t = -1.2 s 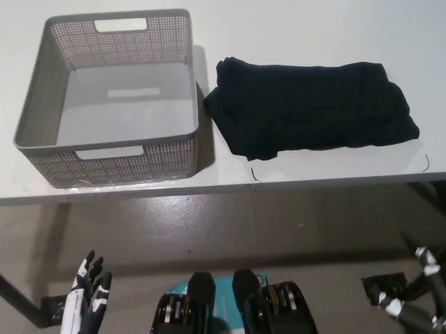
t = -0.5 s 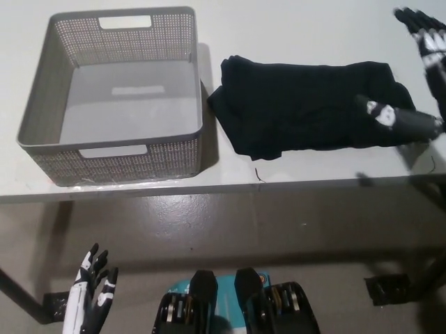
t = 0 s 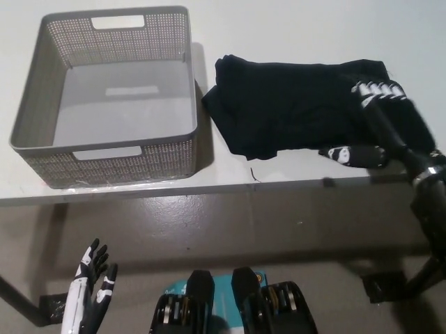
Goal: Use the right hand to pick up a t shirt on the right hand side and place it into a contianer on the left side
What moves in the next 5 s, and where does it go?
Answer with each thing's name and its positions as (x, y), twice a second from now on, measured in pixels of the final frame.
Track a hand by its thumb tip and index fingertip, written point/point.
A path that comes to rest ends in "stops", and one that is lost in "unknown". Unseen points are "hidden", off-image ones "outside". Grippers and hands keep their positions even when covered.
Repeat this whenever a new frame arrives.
black t-shirt: (307, 107) (307, 107) (307, 107) (307, 107) (307, 107) (307, 107) (312, 113) (331, 116) (387, 71) (369, 28) (284, 18)
left robot hand: (114, 264)/(97, 239) (117, 262)/(99, 237) (118, 261)/(100, 235) (120, 258)/(104, 232) (125, 253)/(110, 226) (127, 257)/(112, 228) (127, 257)/(112, 228) (128, 259)/(113, 231) (129, 263)/(113, 235) (136, 267)/(121, 238) (153, 269)/(140, 239)
right robot hand: (319, 152)/(340, 76) (298, 152)/(310, 83) (305, 157)/(317, 93) (316, 157)/(331, 97) (323, 152)/(342, 94) (312, 148)/(332, 95) (340, 134)/(352, 96) (366, 125)/(389, 97) (403, 78)/(427, 53) (378, 26)/(402, 14) (296, 0)/(319, 0)

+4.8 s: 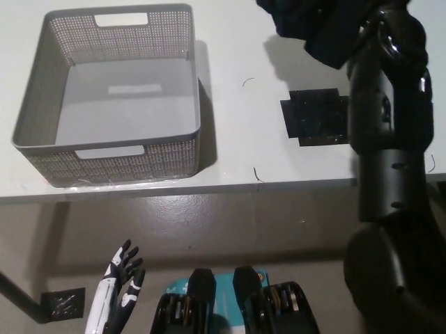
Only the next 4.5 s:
black t-shirt: (321, 10) (242, 27) (178, 38) (151, 80) (144, 109) stops
left robot hand: (142, 270)/(129, 240) (165, 269)/(153, 238) (182, 271)/(169, 239) (189, 276)/(176, 245) (192, 283)/(179, 254) (192, 289)/(179, 260) (180, 292)/(170, 262) (161, 294)/(159, 267) (139, 294)/(136, 268) (122, 292)/(123, 267)
right robot hand: (334, 0)/(359, 0) (253, 0)/(274, 0) (180, 0)/(202, 0) (138, 6)/(161, 0) (131, 12)/(147, 0) (144, 12)/(168, 0) (236, 42)/(273, 15) (315, 196)/(356, 123) (403, 290)/(440, 252) (384, 324)/(436, 329)

